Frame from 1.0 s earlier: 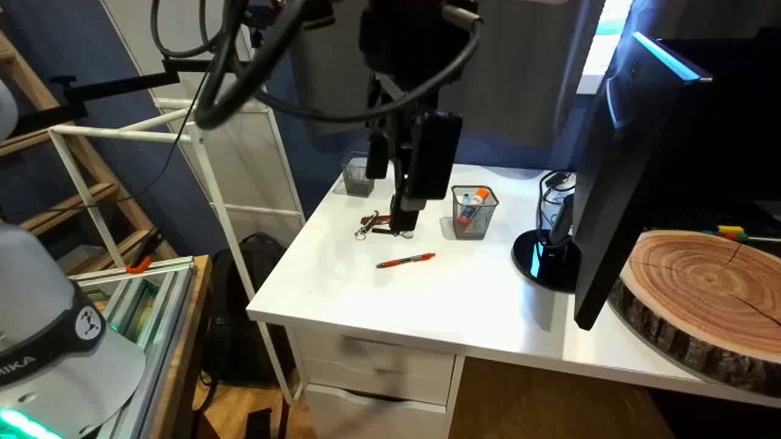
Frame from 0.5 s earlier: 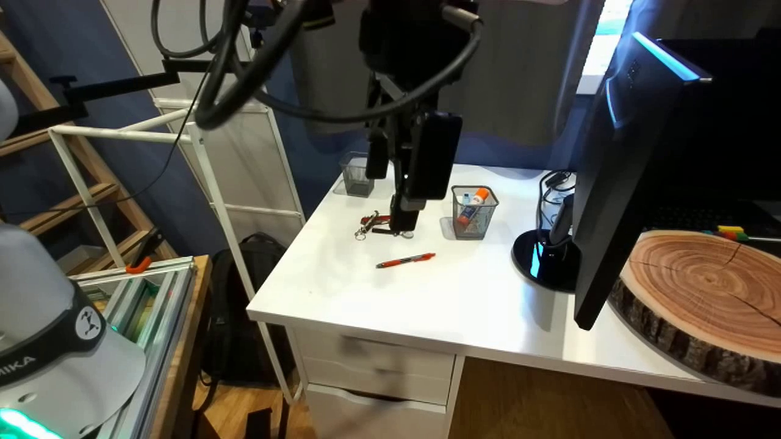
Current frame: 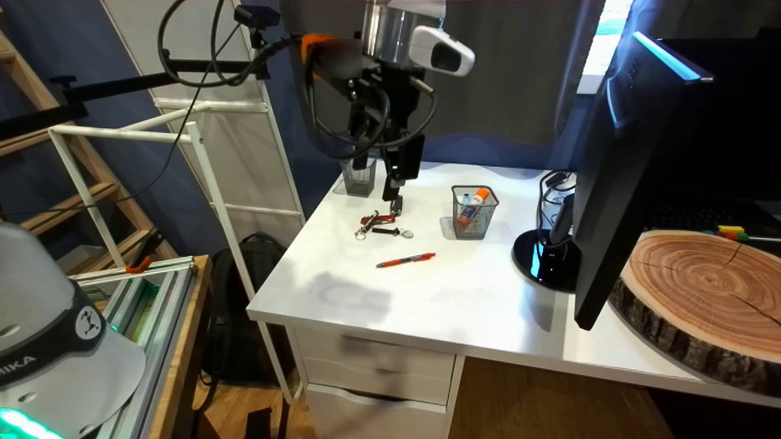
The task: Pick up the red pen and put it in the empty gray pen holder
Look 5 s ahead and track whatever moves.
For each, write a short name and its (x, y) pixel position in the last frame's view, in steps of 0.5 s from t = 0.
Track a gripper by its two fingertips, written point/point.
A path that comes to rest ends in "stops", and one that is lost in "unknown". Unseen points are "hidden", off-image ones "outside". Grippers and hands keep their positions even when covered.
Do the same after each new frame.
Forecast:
red pen: (406, 260) (406, 260) (406, 260) (406, 260) (406, 260) (411, 239) (416, 210) (411, 172) (400, 127) (394, 116) (387, 119)
gripper: (391, 200)/(363, 172) (396, 246)/(370, 223) (409, 245)/(386, 222) (414, 255)/(399, 231) (414, 266)/(404, 247) (413, 264)/(410, 259) (422, 230)/(420, 227) (420, 180)/(416, 177) (406, 129)/(402, 128) (393, 110)/(389, 109) (387, 115)/(383, 114)

